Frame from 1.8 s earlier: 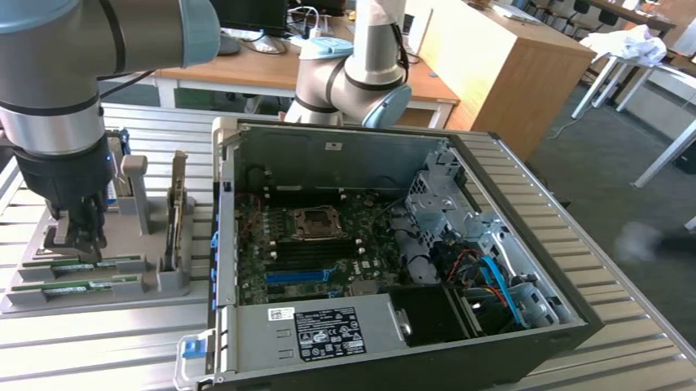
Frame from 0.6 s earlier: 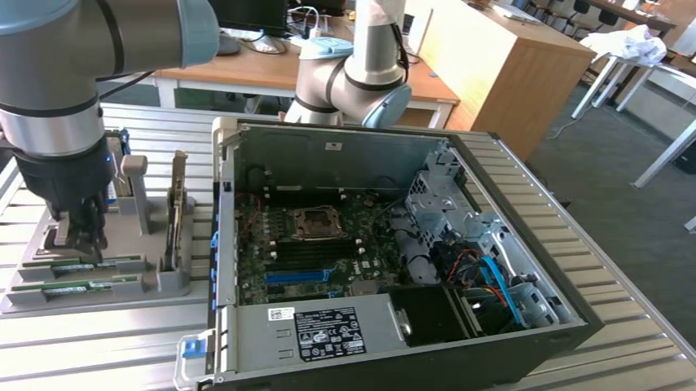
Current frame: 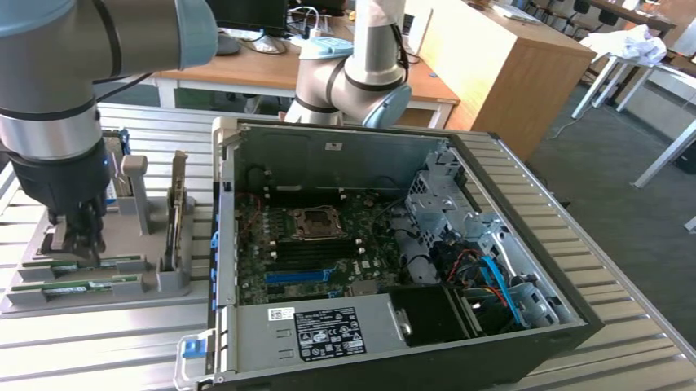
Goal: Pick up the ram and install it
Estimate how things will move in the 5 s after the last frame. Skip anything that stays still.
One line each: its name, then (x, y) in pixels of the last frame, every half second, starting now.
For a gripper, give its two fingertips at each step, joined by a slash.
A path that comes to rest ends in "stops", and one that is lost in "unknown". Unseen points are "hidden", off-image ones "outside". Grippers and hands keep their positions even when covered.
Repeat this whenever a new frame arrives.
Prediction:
black robot gripper: (88, 267)/(90, 256) (87, 270)/(89, 259) (87, 271)/(89, 260) (87, 271)/(89, 261) (87, 273)/(89, 262) (87, 274)/(89, 263) (87, 275)/(89, 264) (87, 277)/(89, 266) (88, 279)/(90, 268) stops

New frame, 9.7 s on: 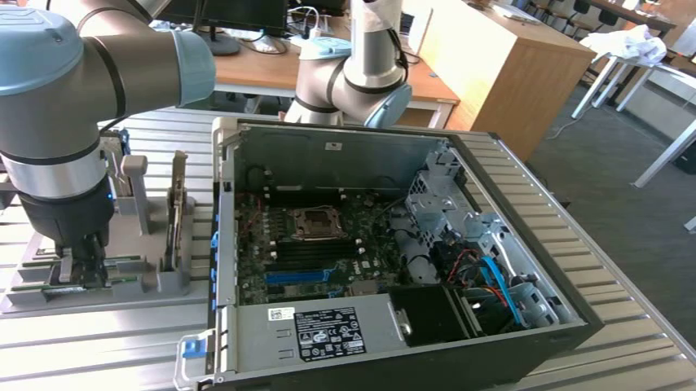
green RAM stick: (75, 289) (75, 289) (75, 288) (75, 288) (75, 288) (74, 285) (73, 280) (71, 276) (68, 270) (66, 265) (65, 262)
black robot gripper: (92, 287)/(94, 282) (92, 286)/(94, 282) (92, 286)/(94, 281) (92, 285)/(94, 281) (92, 285)/(94, 280) (91, 282)/(92, 277) (90, 278)/(91, 274) (88, 273)/(89, 269) (86, 267)/(87, 263) (84, 263)/(85, 259) (83, 260)/(84, 256)

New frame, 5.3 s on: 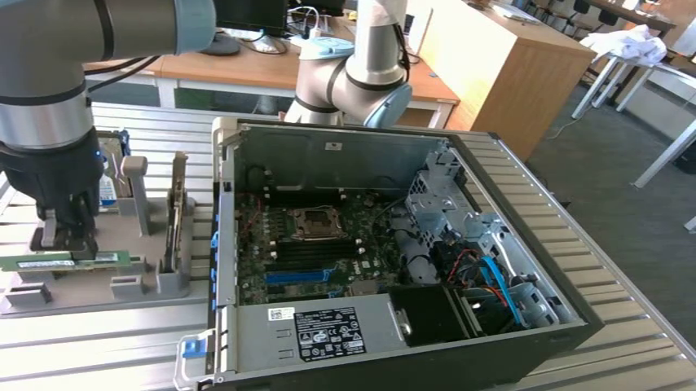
green RAM stick: (64, 261) (63, 258) (61, 251) (59, 240) (58, 239) (58, 238) stops
black robot gripper: (83, 258)/(84, 254) (82, 256)/(83, 252) (80, 249)/(81, 244) (76, 238)/(77, 234) (76, 237)/(77, 233) stops

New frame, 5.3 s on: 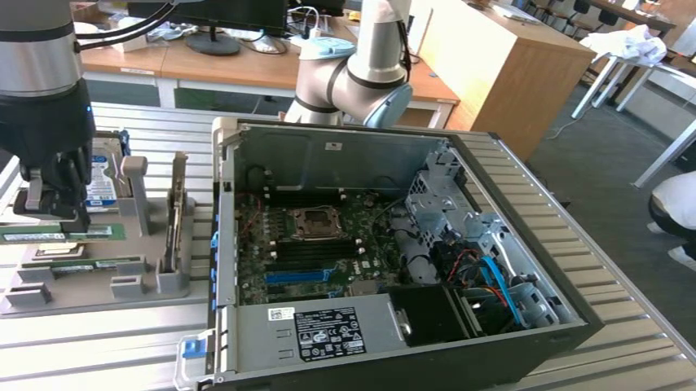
green RAM stick: (55, 234) (55, 232) (54, 230) (54, 228) (53, 226) (52, 225) (52, 224) (51, 222) (50, 219) stops
black robot gripper: (74, 231)/(75, 227) (73, 230)/(74, 225) (73, 228)/(74, 224) (72, 227)/(73, 222) (71, 225)/(73, 221) (71, 224)/(72, 220) (70, 223)/(71, 218) (70, 220)/(71, 216) (69, 217)/(70, 213) stops

